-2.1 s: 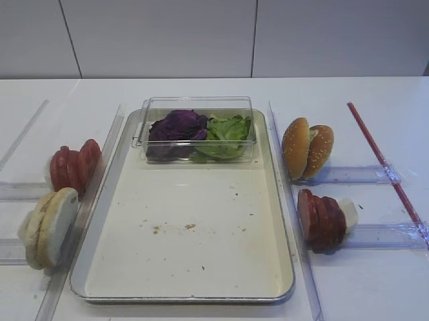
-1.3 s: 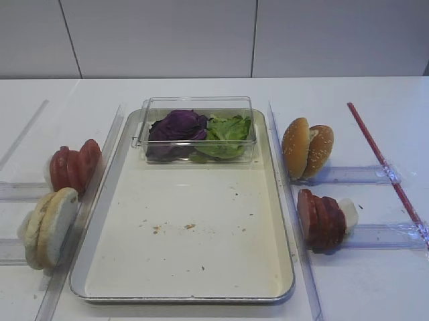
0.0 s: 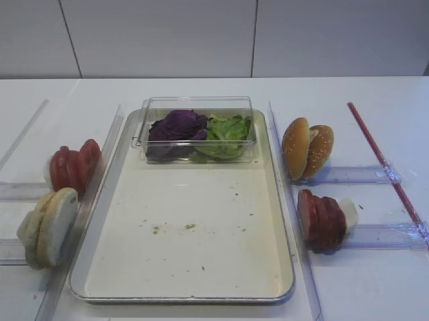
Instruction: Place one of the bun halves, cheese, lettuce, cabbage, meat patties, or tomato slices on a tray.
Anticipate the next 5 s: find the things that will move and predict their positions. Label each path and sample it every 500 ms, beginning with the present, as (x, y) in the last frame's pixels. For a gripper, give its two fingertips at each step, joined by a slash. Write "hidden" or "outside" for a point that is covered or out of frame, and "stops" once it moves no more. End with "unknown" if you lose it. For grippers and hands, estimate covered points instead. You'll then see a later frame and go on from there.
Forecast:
robot's left gripper: outside (5, 180)/(48, 186) (44, 188)/(86, 190) (58, 195)/(98, 197) (61, 206)/(102, 207) (61, 220)/(99, 222) (52, 214)/(75, 217) (56, 215)/(69, 217) (58, 216)/(68, 217) (59, 217)/(67, 218) (52, 207)/(60, 208)

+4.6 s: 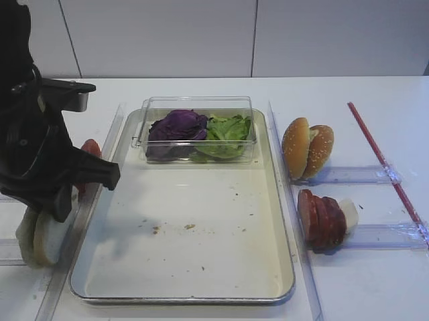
plain white bun half: (55, 225) (58, 222) (68, 207) (102, 178) (144, 169) (172, 183) (184, 194) (195, 205) (193, 212) (190, 218) (186, 222)
robot's left gripper: (55, 213)/(63, 214) (51, 205)/(60, 206) (51, 199)/(59, 200) (107, 167)/(115, 167) (128, 150)/(135, 148) (167, 171)/(173, 169) (178, 176)/(183, 173) (182, 195)/(186, 192) (183, 204)/(187, 201) (173, 213)/(190, 203) (165, 219)/(185, 210)

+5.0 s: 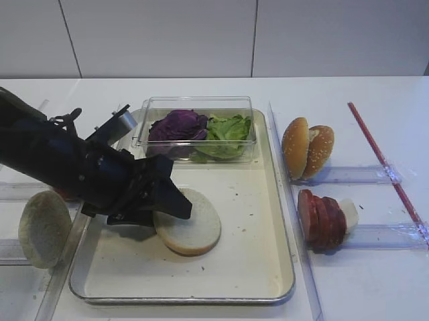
robot's left gripper: (165, 219)/(185, 210) (158, 207)/(179, 199) (145, 201)/(168, 197) (126, 161)/(150, 159) (71, 154)/(97, 159) (3, 148)/(33, 152) outside outside outside stops

